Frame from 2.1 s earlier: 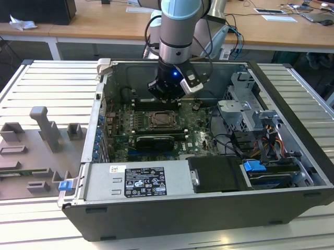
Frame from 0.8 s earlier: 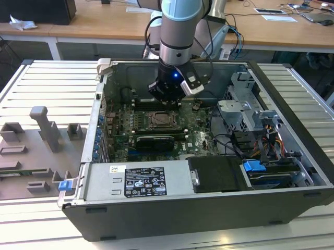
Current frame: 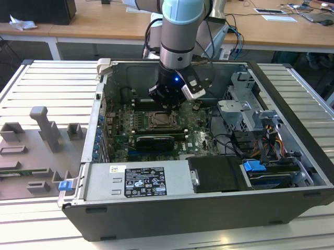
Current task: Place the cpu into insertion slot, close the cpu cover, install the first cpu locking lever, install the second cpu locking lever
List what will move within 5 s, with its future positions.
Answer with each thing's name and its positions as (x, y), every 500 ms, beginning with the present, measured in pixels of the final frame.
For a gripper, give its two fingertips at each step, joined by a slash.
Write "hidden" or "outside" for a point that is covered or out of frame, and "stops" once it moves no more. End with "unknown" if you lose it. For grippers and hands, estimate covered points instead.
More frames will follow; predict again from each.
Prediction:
gripper: (169, 113)/(169, 113) (169, 107)/(169, 107) (170, 104)/(170, 104) (170, 107)/(170, 107) (171, 109)/(170, 109) (171, 112)/(171, 112) (172, 114)/(171, 114) (172, 116)/(172, 116) (172, 119)/(172, 119) (172, 121)/(172, 121) (170, 122)/(170, 122)

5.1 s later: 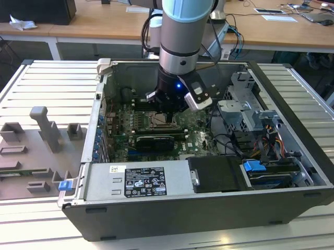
metal CPU locking lever: (163, 122) (162, 123) (162, 124) (161, 126) (161, 127) stops
gripper: (169, 122)/(169, 122) (167, 122)/(167, 122) (163, 123)/(163, 123) (159, 124)/(159, 124) (153, 127)/(153, 127) (151, 128)/(151, 128) (151, 129)/(151, 129) stops

